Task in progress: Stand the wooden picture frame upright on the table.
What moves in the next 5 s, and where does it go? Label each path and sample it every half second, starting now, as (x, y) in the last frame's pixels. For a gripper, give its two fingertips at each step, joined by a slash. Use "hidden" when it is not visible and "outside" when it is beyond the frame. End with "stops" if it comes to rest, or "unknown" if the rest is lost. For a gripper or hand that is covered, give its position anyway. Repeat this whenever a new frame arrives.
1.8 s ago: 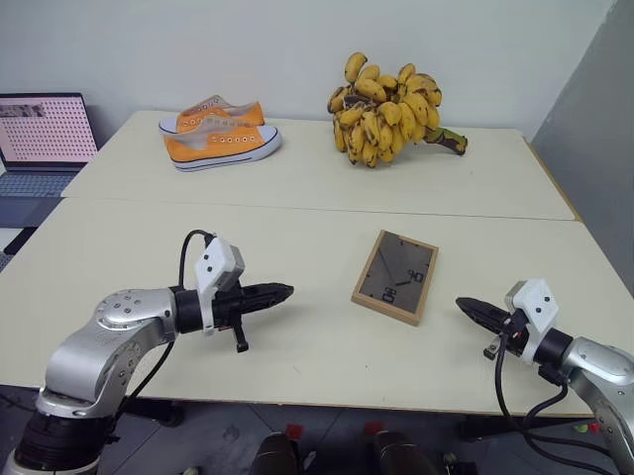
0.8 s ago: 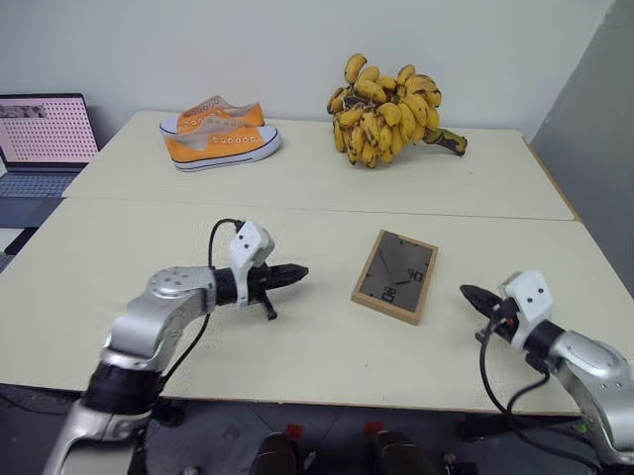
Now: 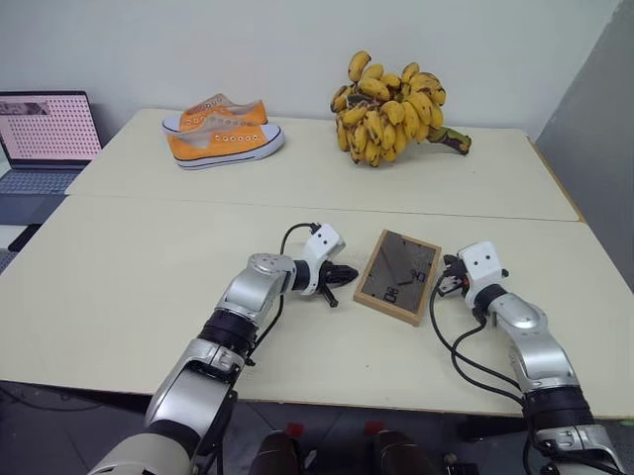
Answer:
wooden picture frame: (398, 277) (391, 275) (390, 274) (389, 274) (388, 274) (383, 273) (370, 269) (368, 266) (367, 245) (349, 175) (360, 184)
left gripper: (359, 274)/(357, 271) (355, 279)/(353, 276) (350, 280)/(348, 279) (345, 280)/(342, 281) (345, 281)/(341, 284) (363, 282)/(354, 289) (365, 276)/(355, 285) (362, 272)/(355, 281) (355, 257)/(352, 262) (337, 202)/(333, 208) (344, 216)/(340, 222)
right gripper: (443, 260)/(446, 256) (422, 255)/(425, 252) (425, 264)/(428, 261) (432, 277)/(435, 274) (435, 287)/(438, 284) (419, 285)/(422, 282) (400, 283)/(403, 280) (397, 283)/(400, 280) (409, 277)/(412, 274) (433, 233)/(439, 228) (375, 159)/(392, 148)

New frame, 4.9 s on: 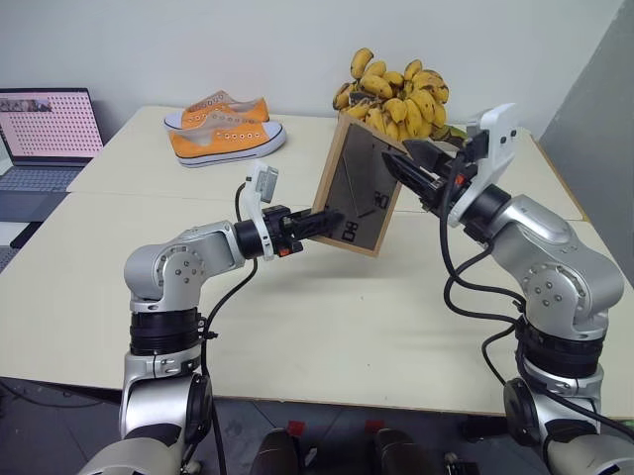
wooden picture frame: (360, 184) (362, 182) (365, 178) (368, 175) (355, 178) (349, 207) (353, 223) (357, 220) (358, 216) (352, 218) (334, 207)
left gripper: (344, 216)/(340, 222) (346, 213)/(342, 219) (349, 209)/(345, 215) (352, 206)/(348, 212) (341, 205)/(337, 211) (332, 228)/(328, 234) (336, 242)/(332, 248) (340, 237)/(336, 243) (341, 231)/(334, 239) (326, 238)/(311, 244) (267, 277)/(240, 255)
right gripper: (381, 154)/(402, 142) (379, 162)/(397, 152) (383, 166)/(403, 157) (387, 170)/(409, 161) (435, 187)/(457, 172) (447, 193)/(434, 228) (397, 196)/(394, 227) (383, 198)/(388, 224) (383, 193)/(387, 213) (378, 199)/(381, 216) (353, 214)/(360, 224)

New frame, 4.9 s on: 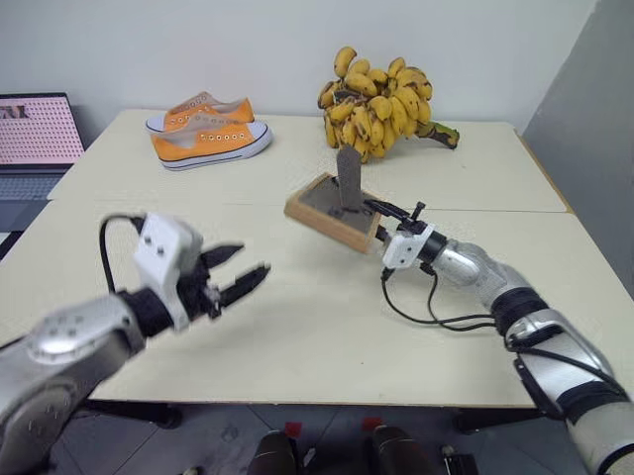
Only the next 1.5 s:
wooden picture frame: (336, 211) (329, 215) (327, 235) (328, 230)
left gripper: (270, 266)/(244, 245) (255, 294)/(227, 272) (250, 284)/(221, 263) (257, 277)/(228, 257)
right gripper: (364, 202)/(366, 223) (330, 254)/(346, 242) (326, 277)/(343, 262) (325, 280)/(344, 259)

